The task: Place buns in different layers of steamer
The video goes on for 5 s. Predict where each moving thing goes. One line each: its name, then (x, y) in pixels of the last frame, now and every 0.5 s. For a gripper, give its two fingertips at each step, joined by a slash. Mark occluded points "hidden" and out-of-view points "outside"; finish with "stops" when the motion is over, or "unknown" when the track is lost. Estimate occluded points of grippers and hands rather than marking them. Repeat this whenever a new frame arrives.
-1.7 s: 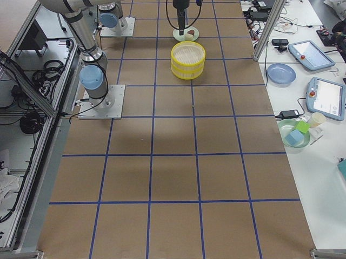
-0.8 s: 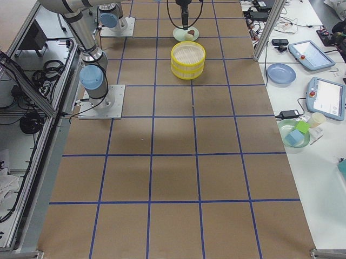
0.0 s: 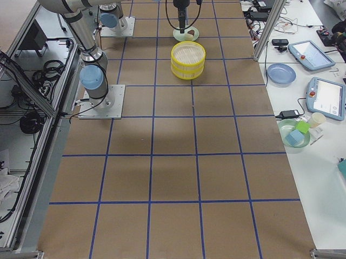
robot's left gripper: outside/(184, 5) (190, 14)/(190, 21) (188, 24)/(189, 31) (186, 32)/(187, 38) (187, 33)/(188, 39) (187, 36)/(188, 38) (189, 35)/(189, 36) (188, 34)/(188, 36) (187, 32)/(188, 38) (187, 33)/(188, 37) (187, 36)/(187, 36)
robot's right gripper: (182, 23)/(182, 34) (182, 23)/(183, 33) (182, 23)/(183, 33) (182, 23)/(183, 33) (182, 23)/(183, 33) (182, 23)/(182, 33) (182, 24)/(182, 35) (188, 41)/(188, 51) (194, 58)/(195, 68) (192, 65)/(193, 70) (192, 66)/(192, 67)

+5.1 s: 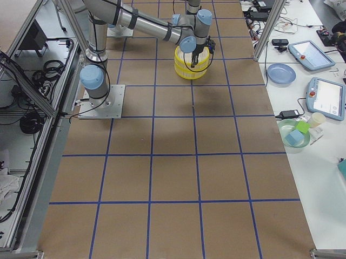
yellow upper steamer layer: (192, 57) (187, 46) (183, 42) (183, 49) (181, 50) (180, 51) stops
robot's left gripper: (187, 36)/(187, 36) (188, 35)/(188, 35) (187, 35)/(187, 36) (186, 33)/(187, 38) (186, 35)/(188, 39) (186, 36)/(187, 39) (187, 38)/(187, 38) (193, 32)/(193, 32) (200, 30)/(200, 31) (198, 42)/(198, 43) (193, 50)/(194, 51)
robot's right gripper: (192, 66)/(192, 67) (186, 55)/(186, 56) (183, 52)/(183, 53) (183, 63)/(183, 64) (181, 65)/(181, 66) stops

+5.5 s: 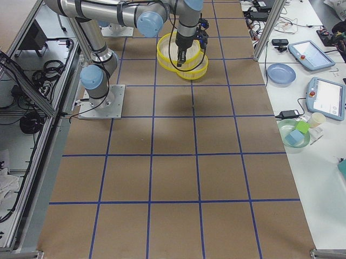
yellow upper steamer layer: (178, 52) (185, 52) (191, 53) (195, 53) (194, 55) (193, 56) stops
robot's left gripper: (189, 47)/(193, 52) (194, 32)/(195, 39) (192, 19)/(192, 26) (191, 22)/(192, 28) (190, 26)/(192, 31) (190, 29)/(192, 34) (191, 33)/(191, 34) (196, 28)/(196, 29) (197, 26)/(198, 27) (193, 35)/(194, 36) (191, 42)/(192, 43)
robot's right gripper: (179, 65)/(179, 66) (181, 66)/(181, 67) (191, 61)/(191, 62) (195, 63)/(195, 64) (193, 65)/(193, 66) (191, 67)/(191, 68) (190, 68)/(190, 69) (192, 63)/(192, 67) (187, 35)/(187, 45) (179, 21)/(179, 30) (177, 20)/(177, 30)

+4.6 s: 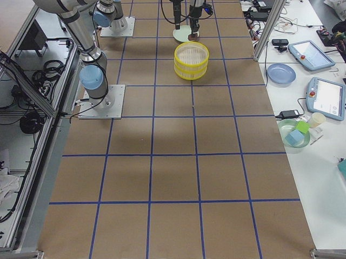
brown bun: (192, 37) (191, 41) (189, 45) stops
robot's left gripper: (192, 38)/(193, 38) (191, 43)/(191, 44) (188, 43)/(192, 48) (189, 38)/(193, 43) (195, 16)/(195, 23) outside/(192, 5) outside outside outside outside outside

